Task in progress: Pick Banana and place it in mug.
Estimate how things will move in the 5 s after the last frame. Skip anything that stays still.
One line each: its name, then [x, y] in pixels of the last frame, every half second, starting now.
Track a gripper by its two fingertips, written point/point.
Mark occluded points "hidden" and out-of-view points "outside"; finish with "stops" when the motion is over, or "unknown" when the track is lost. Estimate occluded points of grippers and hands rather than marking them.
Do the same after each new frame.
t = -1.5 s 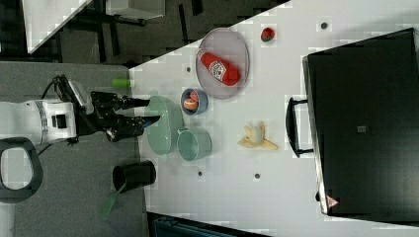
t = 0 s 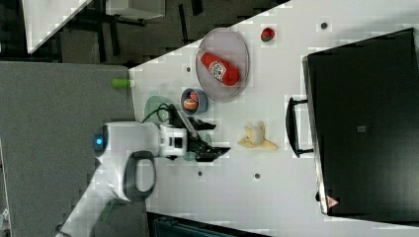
yellow peeled toy banana: [257, 137] [257, 137] [257, 137] [258, 133] [235, 135] [203, 139] [164, 142] [154, 149] [162, 154] [187, 150] [192, 147]
black robot gripper: [216, 126]/[230, 149] [235, 123]/[250, 144] [250, 134]/[265, 152] [252, 136]/[261, 144] [228, 137]/[237, 146] [195, 140]/[205, 151] [158, 146]/[168, 155] [149, 152]/[157, 161] [156, 155]/[163, 163] [181, 148]/[188, 158] [175, 142]/[185, 158]

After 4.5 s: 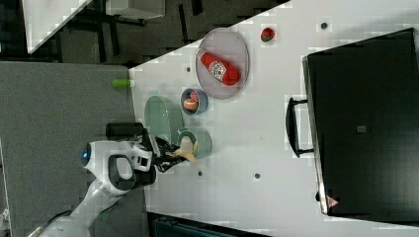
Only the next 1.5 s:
yellow peeled toy banana: [187, 150] [192, 147] [193, 145] [193, 144]
black robot gripper: [180, 149]/[187, 158] [176, 143]/[185, 158] [161, 138]/[172, 159] [151, 134]/[162, 159]

